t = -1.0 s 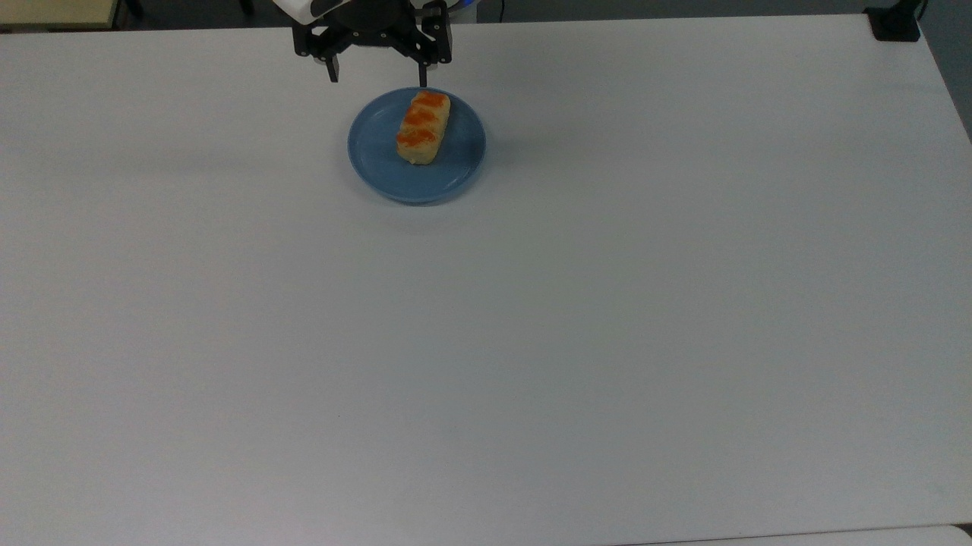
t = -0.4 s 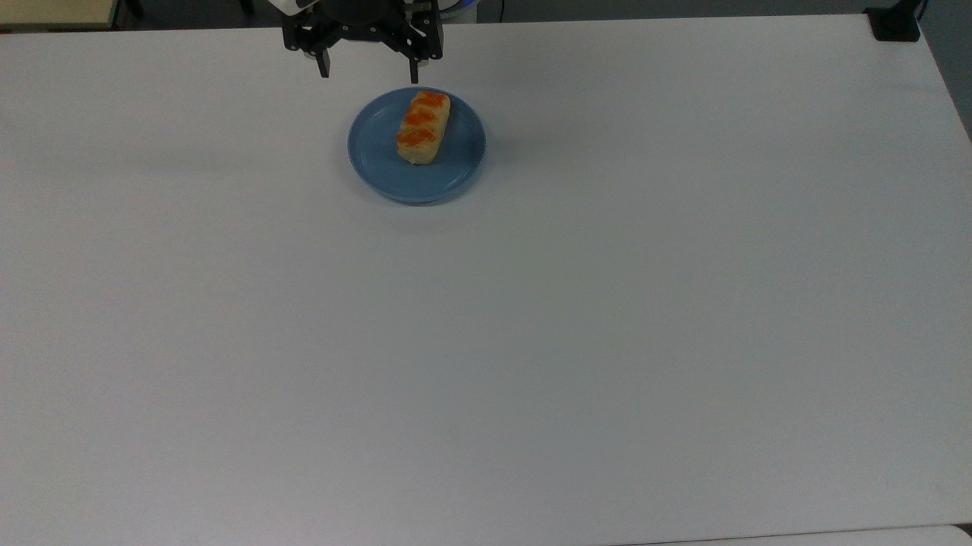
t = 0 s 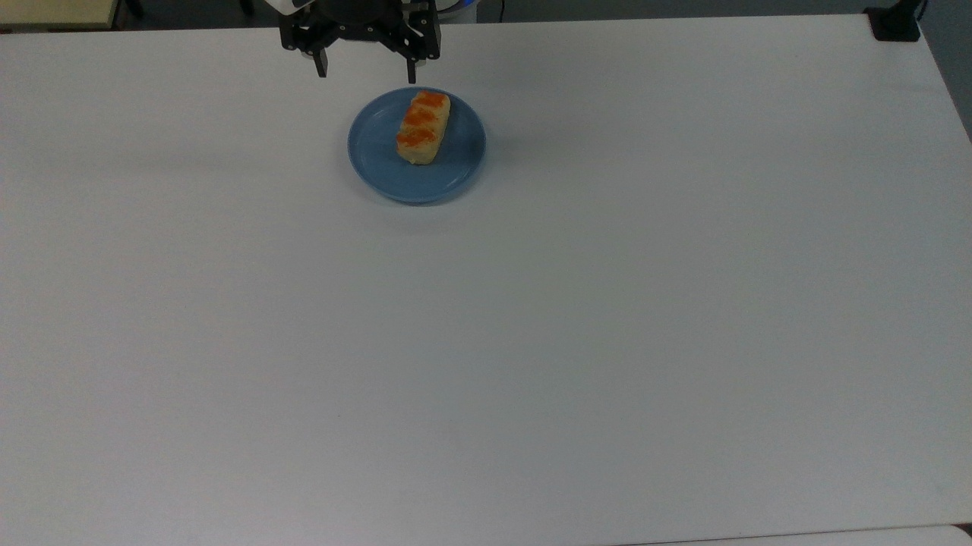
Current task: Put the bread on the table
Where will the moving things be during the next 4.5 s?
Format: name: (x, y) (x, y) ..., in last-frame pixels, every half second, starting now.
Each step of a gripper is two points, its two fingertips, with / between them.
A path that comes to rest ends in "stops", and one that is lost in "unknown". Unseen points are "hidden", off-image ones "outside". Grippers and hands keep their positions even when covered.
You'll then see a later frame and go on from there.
toasted bread loaf: (424, 127) (424, 127) (424, 127) (424, 127) (425, 127) (439, 122) (540, 116) (568, 138) stops
gripper: (328, 71)/(408, 77) (328, 73)/(408, 74) (352, 81)/(423, 80) (393, 112)/(454, 115) (413, 122)/(439, 124) (418, 113)/(431, 113) (530, 109)/(549, 106) (558, 134)/(590, 128) (524, 129)/(589, 125) (339, 49)/(420, 53)

